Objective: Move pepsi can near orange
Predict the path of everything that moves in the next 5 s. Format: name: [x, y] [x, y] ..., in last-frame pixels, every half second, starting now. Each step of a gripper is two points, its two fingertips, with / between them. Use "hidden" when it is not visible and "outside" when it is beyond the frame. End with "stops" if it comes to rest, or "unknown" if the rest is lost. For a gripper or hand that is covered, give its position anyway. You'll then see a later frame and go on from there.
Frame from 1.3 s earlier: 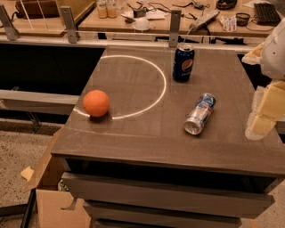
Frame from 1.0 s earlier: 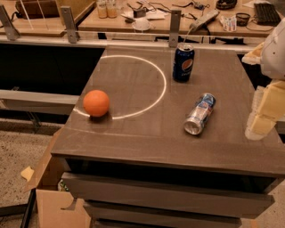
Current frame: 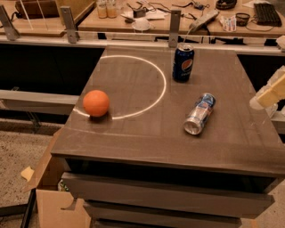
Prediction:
blue Pepsi can: [183, 63] [183, 63] [183, 63] [183, 63] [183, 63] [183, 63] [183, 63] [183, 63] [183, 62] [180, 52] [176, 46]
robot gripper: [252, 105]/[277, 41] [242, 96]/[270, 43] [231, 88]/[262, 45] [221, 80]/[254, 47] [208, 76]/[240, 47] [194, 72]/[223, 45] [180, 69]/[207, 44] [177, 65]/[193, 46] [175, 58]/[187, 45] [175, 49]/[186, 36] [171, 42]/[183, 30]

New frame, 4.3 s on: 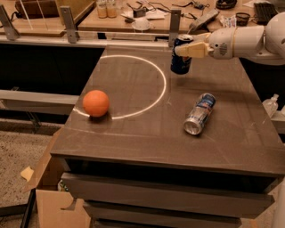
blue Pepsi can: [182, 54] [177, 48] [169, 48] [156, 53] [140, 65] [131, 76] [127, 85] [124, 93] [123, 96] [125, 100] [126, 103]
robot gripper: [176, 51]/[187, 38] [173, 44]/[184, 32] [165, 44]/[177, 31] [151, 49]/[164, 34] [134, 61]/[148, 45] [124, 72]/[138, 56] [119, 82]/[133, 66] [115, 90]/[129, 73] [112, 92]/[125, 75] [109, 99]/[126, 72] [116, 103]/[140, 64]

